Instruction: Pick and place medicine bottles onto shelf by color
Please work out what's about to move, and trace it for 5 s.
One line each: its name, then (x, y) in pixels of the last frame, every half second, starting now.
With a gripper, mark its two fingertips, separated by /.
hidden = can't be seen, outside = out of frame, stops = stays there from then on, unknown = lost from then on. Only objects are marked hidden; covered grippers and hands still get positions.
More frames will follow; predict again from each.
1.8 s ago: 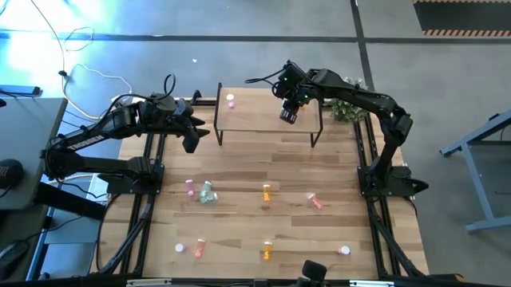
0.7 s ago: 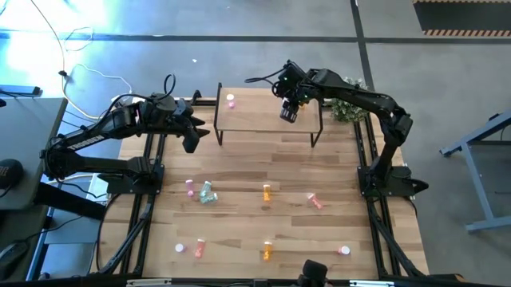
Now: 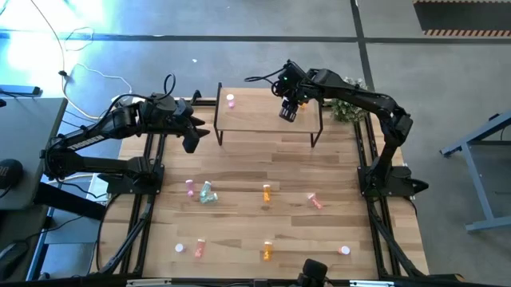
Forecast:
robot's left gripper: (205, 124)/(210, 132) (206, 124)/(210, 132) (203, 139)/(207, 147) (188, 154)/(195, 160) (181, 170)/(190, 172) (181, 177)/(191, 177) (182, 181)/(192, 180) (185, 185)/(195, 183) (184, 186)/(194, 184) (187, 186)/(193, 184) (190, 186)/(194, 186)
robot's right gripper: (284, 105)/(288, 98) (285, 103)/(289, 96) (282, 107)/(287, 101) (277, 119)/(282, 113) (283, 118)/(288, 111) (286, 113)/(289, 106) stops

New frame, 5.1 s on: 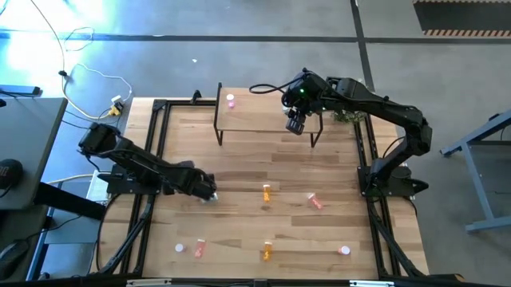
pink medicine bottle with white cap: hidden hidden (215, 151) (227, 142) (233, 131) (232, 123) (230, 125) (230, 130) stops
robot's left gripper: (192, 186)/(196, 186) (202, 170)/(207, 170) (217, 148)/(221, 149) (231, 135)/(234, 138) (242, 127)/(244, 131) (239, 118)/(242, 122) (236, 122)/(239, 127) (235, 129)/(238, 134) stops
robot's right gripper: (286, 114)/(289, 106) (285, 116)/(289, 108) (282, 114)/(287, 108) (276, 108)/(282, 103) (260, 112)/(262, 106) (253, 101)/(255, 94) (251, 106)/(254, 102) (242, 127)/(247, 124) (237, 129)/(243, 125) (231, 112)/(236, 109) (232, 128)/(238, 123)

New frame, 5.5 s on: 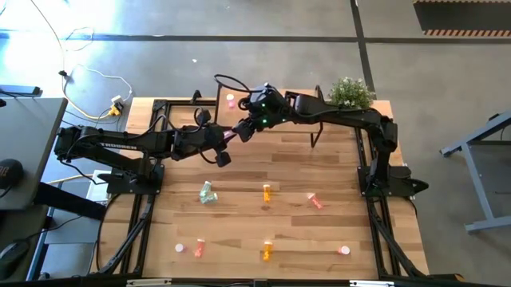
pink medicine bottle with white cap: (230, 133) (230, 132) (230, 132) (230, 132) (232, 128) (238, 120) (244, 112) (245, 119) (246, 127) (245, 135) (244, 136)
robot's left gripper: (234, 128)/(237, 133) (235, 126)/(237, 131) (235, 126)/(237, 131) (235, 125)/(238, 131) (232, 121)/(238, 132) (224, 118)/(231, 128) (220, 118)/(227, 128) (227, 124)/(232, 135) (234, 128)/(238, 138) (242, 131)/(244, 141) (243, 135)/(245, 142)
robot's right gripper: (233, 130)/(240, 125) (232, 131)/(238, 126) (233, 130)/(237, 127) (233, 130)/(236, 127) (235, 128)/(238, 125) (240, 122)/(244, 119) (243, 116)/(246, 111) (249, 124)/(249, 118) (246, 133)/(245, 127) (246, 138)/(246, 133) (245, 140)/(245, 135)

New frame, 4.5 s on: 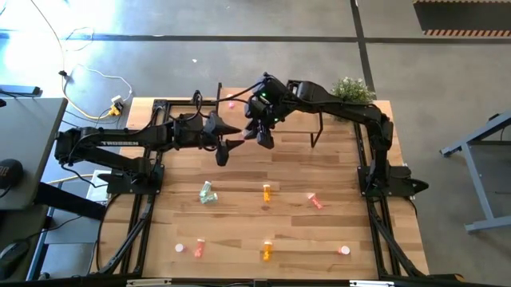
pink medicine bottle with white cap: (245, 135) (244, 136) (244, 136) (244, 135) (242, 131) (239, 128) (234, 130) (229, 132) (231, 128) (228, 120) (228, 119)
robot's left gripper: (242, 131)/(244, 141) (243, 135)/(245, 142) (243, 136)/(245, 141) (243, 135)/(244, 140) (242, 132)/(244, 137) (239, 129)/(242, 133) (226, 126)/(231, 129) (230, 129)/(235, 132) (231, 125)/(236, 127) (229, 118)/(234, 120) (228, 116)/(233, 118)
robot's right gripper: (246, 138)/(246, 133) (245, 140)/(245, 135) (245, 140)/(245, 135) (244, 139)/(244, 132) (244, 130)/(245, 122) (247, 117)/(248, 108) (262, 91)/(263, 82) (268, 79)/(270, 71) stops

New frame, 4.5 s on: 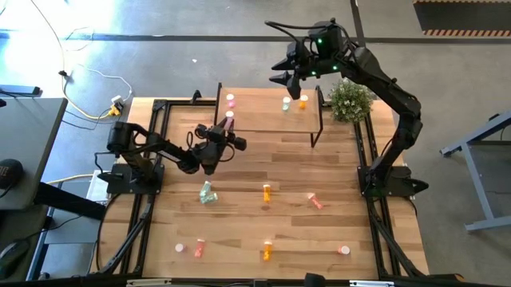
robot's left gripper: (229, 118)/(234, 120) (228, 116)/(233, 118) (227, 114)/(232, 116) (226, 114)/(231, 115) (225, 114)/(233, 116) (225, 112)/(234, 114) (224, 111)/(234, 113) (223, 114)/(233, 116) (224, 119)/(233, 121) (226, 131)/(235, 135) (220, 117)/(228, 124)

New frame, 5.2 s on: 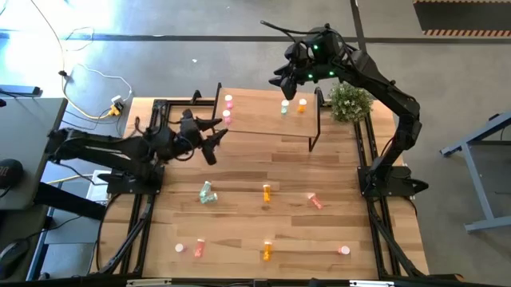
robot's left gripper: (224, 122)/(228, 131) (222, 131)/(224, 141) (227, 125)/(229, 133) (230, 124)/(233, 131) (229, 123)/(233, 131) (227, 118)/(231, 126) (226, 121)/(230, 128) stops

